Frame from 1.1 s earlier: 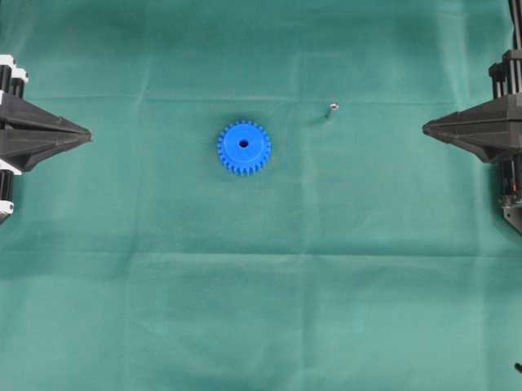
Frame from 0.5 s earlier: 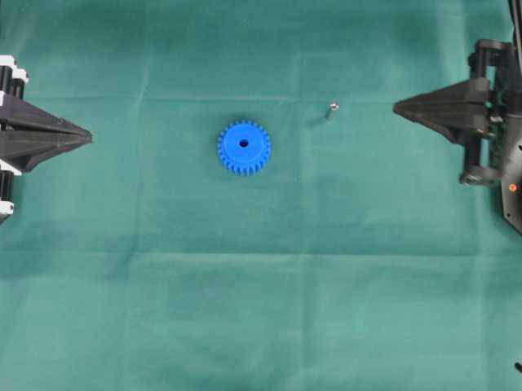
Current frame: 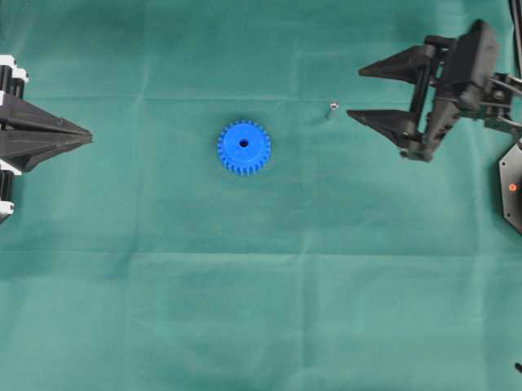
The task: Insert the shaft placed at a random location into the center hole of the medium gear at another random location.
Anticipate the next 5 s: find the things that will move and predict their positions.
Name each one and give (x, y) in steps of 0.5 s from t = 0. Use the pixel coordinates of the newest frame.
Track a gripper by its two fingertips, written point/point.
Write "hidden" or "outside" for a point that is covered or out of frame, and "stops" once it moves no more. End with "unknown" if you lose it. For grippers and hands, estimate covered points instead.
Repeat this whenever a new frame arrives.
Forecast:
small metal shaft: (332, 111) (332, 111) (332, 111) (332, 110) (332, 103) (334, 93) (323, 97) (292, 108) (261, 119) (242, 127) (242, 131)
robot's left gripper: (67, 120)/(66, 126) (69, 122)/(68, 127) (71, 122)/(70, 128) (72, 124)/(71, 130) (73, 124)/(72, 130) (73, 125)/(73, 130) (74, 125)/(74, 131) stops
robot's right gripper: (345, 114)/(357, 68) (322, 117)/(335, 76) (319, 120)/(332, 83) (325, 105)/(327, 99) (325, 100)/(327, 93) (330, 86)/(332, 79) (319, 94)/(321, 88) (265, 108)/(266, 101) (231, 118)/(232, 111) (230, 120)/(231, 113) (231, 126)/(233, 119)

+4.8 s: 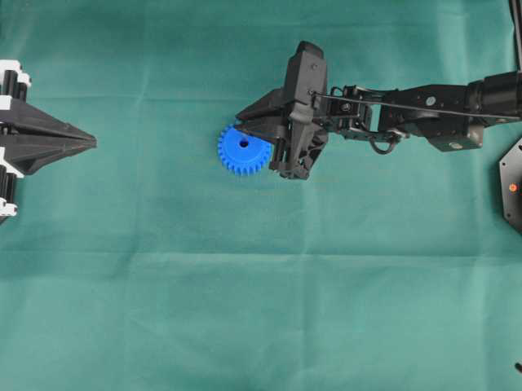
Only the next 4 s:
small metal shaft: (243, 130) (240, 133) (238, 129) (240, 135) (242, 140) stops
robot's right gripper: (231, 124)/(232, 117) (229, 126)/(231, 120) (228, 122)/(229, 116) (227, 129)/(228, 122) (229, 132)/(230, 126) (231, 136)/(232, 130) (233, 141)/(234, 135) (232, 141)/(233, 135) (229, 158)/(235, 123)

